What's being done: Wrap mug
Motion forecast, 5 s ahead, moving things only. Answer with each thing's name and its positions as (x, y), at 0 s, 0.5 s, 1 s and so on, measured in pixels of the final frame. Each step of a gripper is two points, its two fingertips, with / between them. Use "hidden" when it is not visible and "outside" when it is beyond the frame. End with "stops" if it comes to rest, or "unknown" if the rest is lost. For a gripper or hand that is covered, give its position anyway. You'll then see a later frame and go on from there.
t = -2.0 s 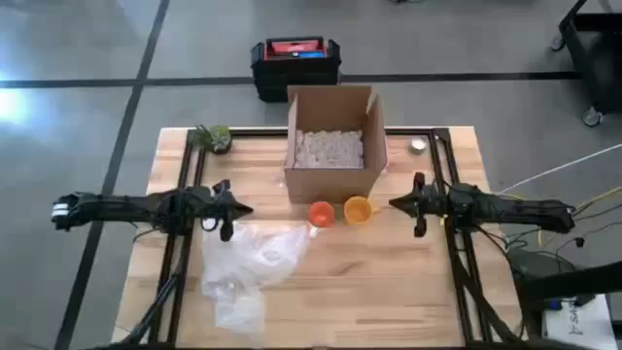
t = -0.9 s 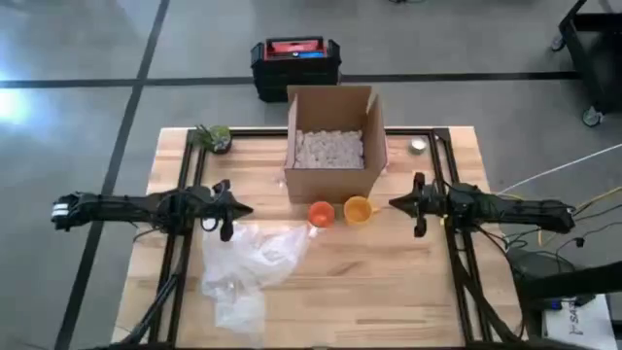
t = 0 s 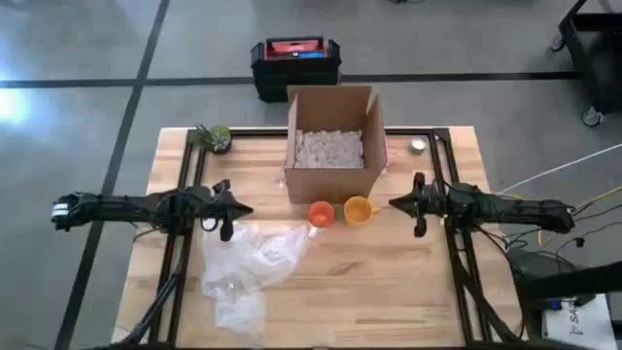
clear bubble wrap sheet: (260, 255) (260, 255) (260, 255) (260, 255) (260, 255) (262, 255) (266, 255) (291, 254) (320, 245) stops
left gripper: (254, 209)/(254, 211) (254, 209)/(254, 211) (254, 209)/(254, 211) (254, 215)/(253, 224) (255, 221)/(253, 236) (268, 233)/(265, 252) (283, 247)/(281, 257) (308, 241)/(308, 245) (325, 232)/(324, 235) (324, 236)/(323, 239) (323, 237)/(322, 240)
right gripper: (389, 201)/(389, 203) (389, 201)/(389, 203) (389, 201)/(389, 203) (389, 201)/(389, 203) (389, 201)/(389, 203) (389, 201)/(389, 203) (388, 201)/(388, 203) (390, 211)/(390, 213) (382, 228)/(383, 232) (371, 239)/(373, 245) (369, 236)/(371, 246)

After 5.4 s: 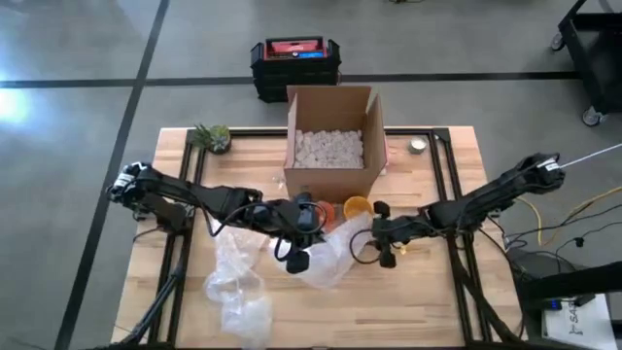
clear bubble wrap sheet: (323, 249) (319, 257) (306, 261) (311, 271) (309, 286) (314, 283) (317, 282) (322, 287) (339, 288) (341, 288) (338, 284)
left gripper: (323, 238)/(322, 241) (306, 243)/(305, 246) (310, 248)/(309, 251) (323, 258)/(322, 261) (318, 267)/(317, 270) (296, 271)/(295, 274) (277, 274)/(275, 277) (300, 277)/(298, 280) (294, 283)/(293, 286) stops
right gripper: (367, 234)/(369, 247) (400, 244)/(403, 257) (403, 240)/(406, 253) (372, 242)/(376, 254) (357, 244)/(359, 258) (382, 249)/(383, 258) (404, 257)/(405, 261) (388, 247)/(389, 251) (407, 264)/(408, 268) (416, 262)/(417, 266) (399, 253)/(400, 257)

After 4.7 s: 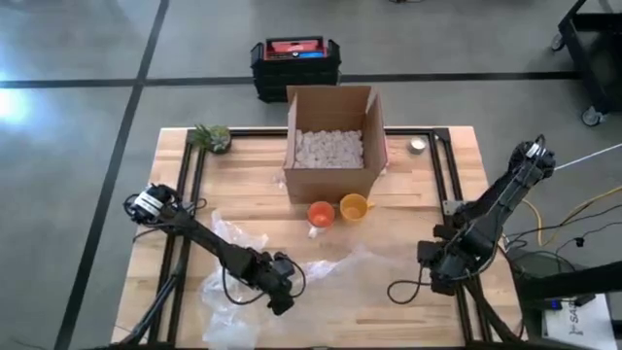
clear bubble wrap sheet: (341, 288) (335, 281) (332, 280) (329, 279) (328, 279) stops
left gripper: (291, 282)/(289, 285) (293, 281)/(291, 284) (282, 258)/(289, 267) (278, 251)/(291, 264) (280, 271)/(292, 285) (284, 283)/(292, 293) (286, 277)/(290, 282) (281, 263)/(284, 267) (277, 268)/(284, 276) (278, 280)/(290, 293) (285, 269)/(292, 275)
right gripper: (420, 261)/(421, 264) (386, 248)/(387, 252) (393, 248)/(394, 252) (395, 248)/(396, 252) (394, 249)/(395, 253) (394, 249)/(395, 253) (393, 249)/(394, 252) (393, 248)/(394, 252) (392, 252)/(394, 265) (387, 261)/(389, 276) (379, 265)/(381, 275)

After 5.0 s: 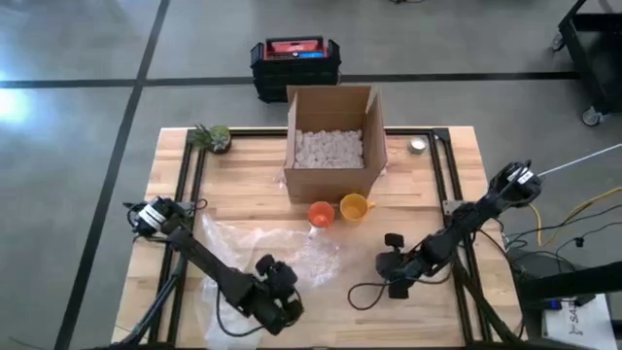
left gripper: (285, 269)/(292, 275) (276, 246)/(284, 251) (247, 226)/(262, 240) (262, 258)/(277, 271) (269, 268)/(275, 274) (263, 252)/(269, 256) (267, 270)/(276, 278) (264, 258)/(271, 264) (261, 254)/(265, 258) (258, 259)/(262, 262) (256, 268)/(259, 271)

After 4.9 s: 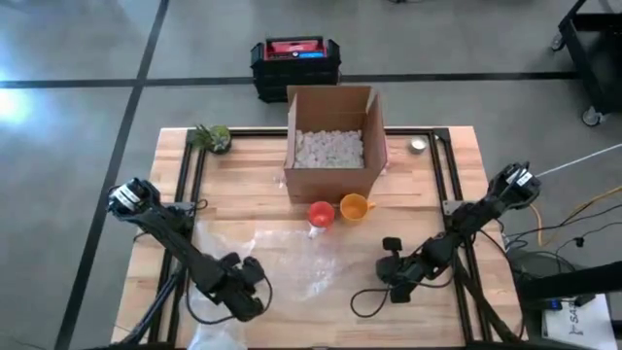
yellow mug: (355, 209) (355, 209) (355, 209) (355, 209) (355, 209) (355, 209) (355, 219) (350, 261) (343, 267) stops
left gripper: (256, 263)/(259, 266) (256, 288)/(259, 292) (258, 268)/(274, 287) (262, 256)/(275, 270) (266, 251)/(280, 264) (268, 251)/(282, 264) (269, 252)/(283, 265) stops
right gripper: (379, 270)/(380, 274) (379, 270)/(380, 274) (377, 267)/(378, 274) (379, 261)/(380, 275) (360, 230)/(362, 248) (352, 215)/(355, 231) (354, 224)/(356, 232) (356, 265)/(359, 271) (347, 273)/(350, 278) (344, 272)/(351, 285) (388, 266)/(391, 284)

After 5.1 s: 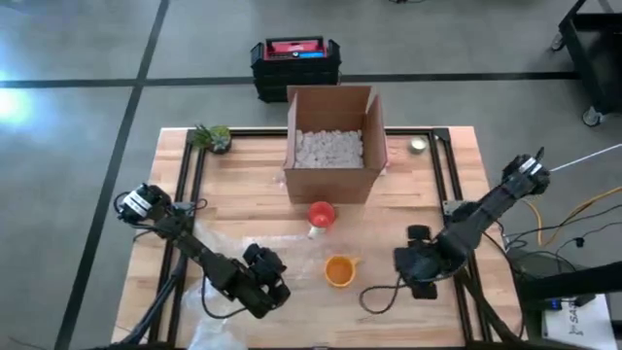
clear bubble wrap sheet: (322, 286) (322, 286) (322, 286) (317, 286) (307, 285) stops
left gripper: (271, 253)/(286, 268) (272, 254)/(287, 269) (275, 255)/(290, 270) (275, 255)/(291, 270) (292, 254)/(306, 269) (318, 261)/(324, 269) (331, 266)/(332, 269) stops
right gripper: (398, 264)/(401, 284) (402, 267)/(404, 285) (398, 283)/(399, 288) (381, 279)/(382, 282) (357, 267)/(358, 269) (343, 259)/(344, 262) (344, 259)/(345, 262) (348, 259)/(349, 262) (354, 254)/(357, 262) (368, 242)/(373, 260) (370, 238)/(375, 256)

